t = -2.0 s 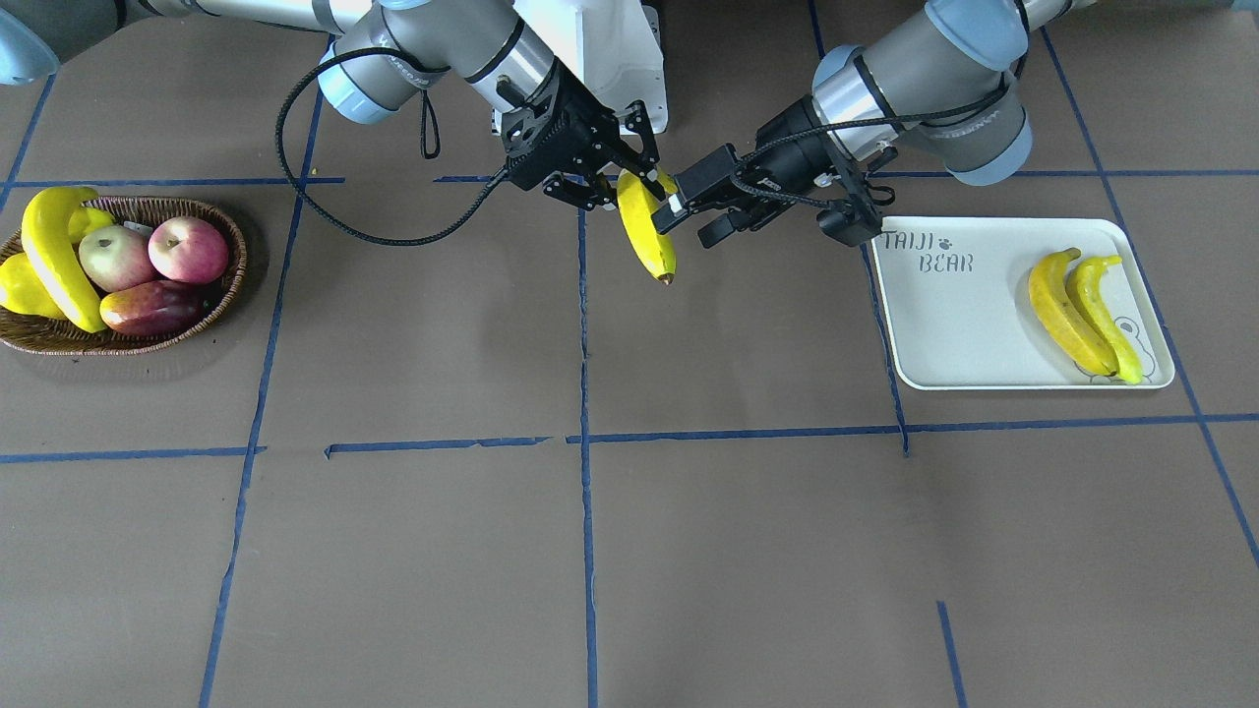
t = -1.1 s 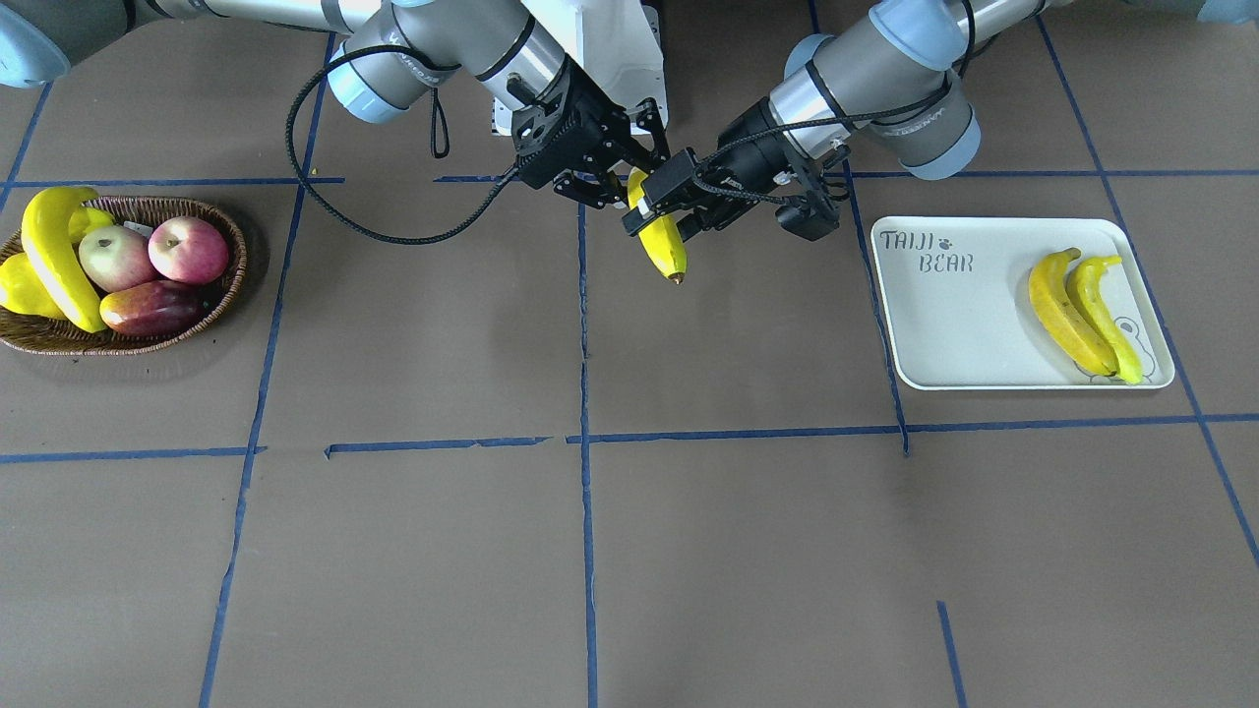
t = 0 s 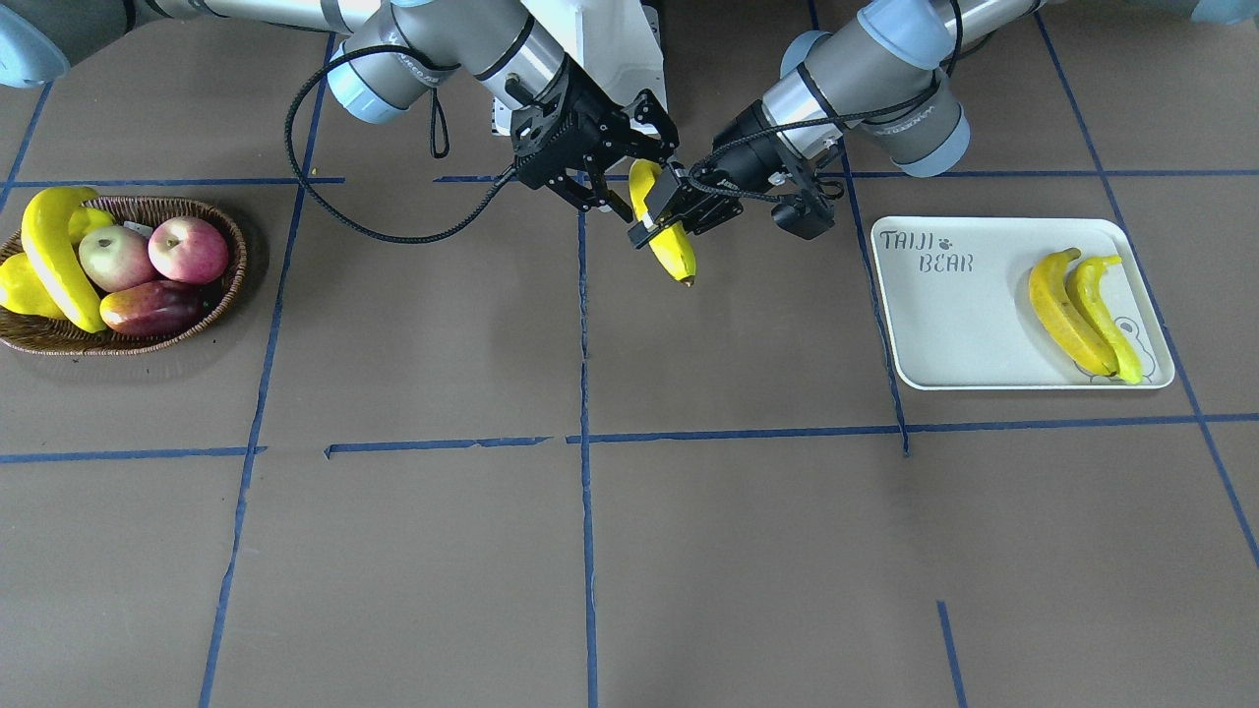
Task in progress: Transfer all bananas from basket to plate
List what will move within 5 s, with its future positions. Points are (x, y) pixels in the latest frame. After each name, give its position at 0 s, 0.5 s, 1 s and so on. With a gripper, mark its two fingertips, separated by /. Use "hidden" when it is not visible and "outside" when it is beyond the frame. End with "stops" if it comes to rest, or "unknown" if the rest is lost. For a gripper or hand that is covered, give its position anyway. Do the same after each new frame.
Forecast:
yellow banana: (663, 224) (759, 241) (854, 259) (950, 276) (995, 298) (1026, 317) stops
robot's left gripper: (647, 246)/(632, 242) (679, 261)/(665, 259) (793, 285)/(781, 288) (936, 298)/(928, 306) (1026, 327)/(1018, 337) (1071, 320)/(1051, 338) (1090, 294)/(1065, 312) (999, 260)/(965, 265) (933, 243)/(890, 240) (913, 244)/(861, 240) (877, 238)/(814, 238)
robot's right gripper: (685, 188)/(640, 219) (653, 176)/(591, 219) (567, 192)/(498, 218) (522, 199)/(448, 215) (528, 199)/(454, 216) (530, 196)/(455, 213) (498, 205)/(423, 219) (391, 194)/(312, 210) (248, 164)/(161, 184) (176, 150)/(86, 174) (141, 167)/(59, 196)

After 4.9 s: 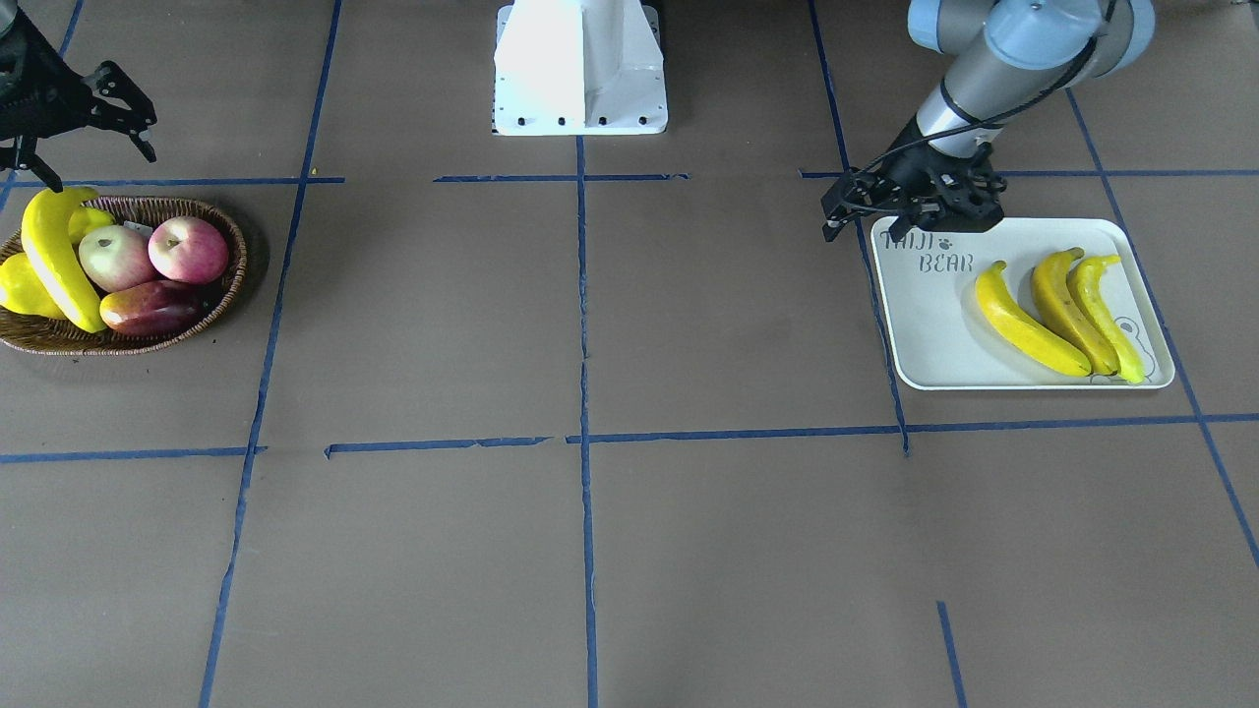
large yellow banana: (57, 258) (57, 258) (57, 258) (57, 258) (57, 258) (74, 261) (95, 266) (116, 270) (287, 279) (469, 279) (524, 253)
robot's left gripper: (887, 238)/(825, 237) (853, 236)/(787, 238) (851, 236)/(785, 238) (851, 236)/(785, 238) (852, 236)/(786, 238) (851, 233)/(785, 234) (848, 229)/(782, 230) (833, 226)/(768, 223) (780, 198)/(716, 197) (730, 176)/(669, 178) (687, 156)/(629, 158)
robot's right gripper: (148, 159)/(63, 187) (96, 189)/(21, 217) (68, 215)/outside (70, 224)/(3, 240) (87, 224)/(31, 238) (91, 227)/(57, 237) (92, 218)/(65, 230) (138, 232)/(113, 249) (339, 258)/(314, 274) (491, 243)/(467, 260) (573, 210)/(550, 228)

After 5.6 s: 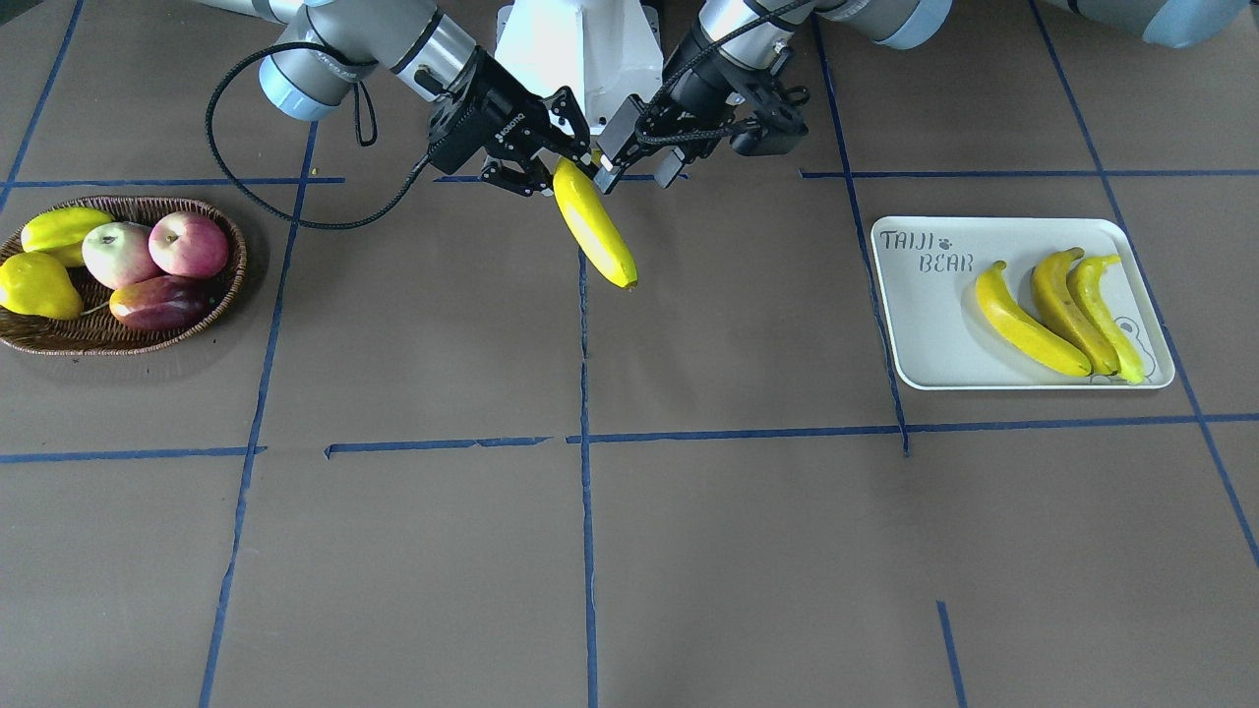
large yellow banana: (592, 220) (601, 217) (610, 213) (618, 210) (618, 209) (618, 209) (621, 208) (626, 208) (699, 229) (773, 250) (852, 269)
robot's left gripper: (658, 182)/(603, 187) (651, 197)/(597, 205) (633, 202)/(580, 211) (624, 208)/(582, 219) (621, 215)/(587, 224) (620, 215)/(590, 223) (617, 216)/(596, 221) (626, 221)/(606, 226) (678, 242)/(659, 249) (770, 263)/(749, 272) (873, 286)/(851, 298)
robot's right gripper: (603, 184)/(580, 203) (616, 176)/(593, 195) (626, 169)/(603, 189) (628, 168)/(605, 188) (628, 168)/(605, 188) (628, 168)/(605, 189) (629, 163)/(600, 189) (609, 152)/(554, 196) (506, 199)/(443, 228) (413, 247)/(345, 266) (303, 253)/(227, 274)

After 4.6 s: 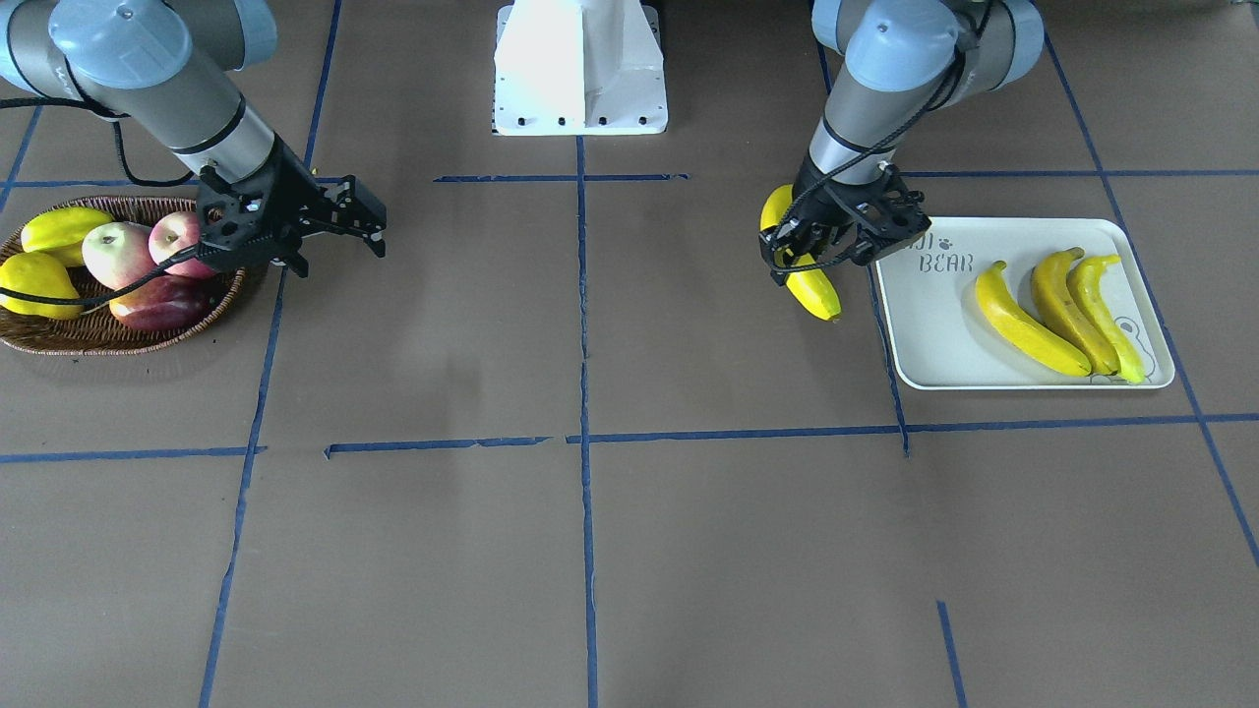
large yellow banana: (793, 256) (873, 274) (951, 291) (970, 297) (989, 304) (992, 313) stops
robot's left gripper: (799, 269)/(777, 279) (896, 290)/(874, 302) (956, 306)/(937, 319) (982, 321)/(962, 334) (1003, 318)/(980, 330) (1046, 303)/(990, 327) (1161, 304)/(1087, 305) outside/(1229, 268) outside outside outside
robot's right gripper: (386, 253)/(315, 272) (282, 251)/(205, 274) (262, 247)/(185, 273) (261, 246)/(184, 271) (262, 245)/(184, 271) (258, 246)/(181, 272) (177, 247)/(95, 275) (26, 233)/outside outside outside outside

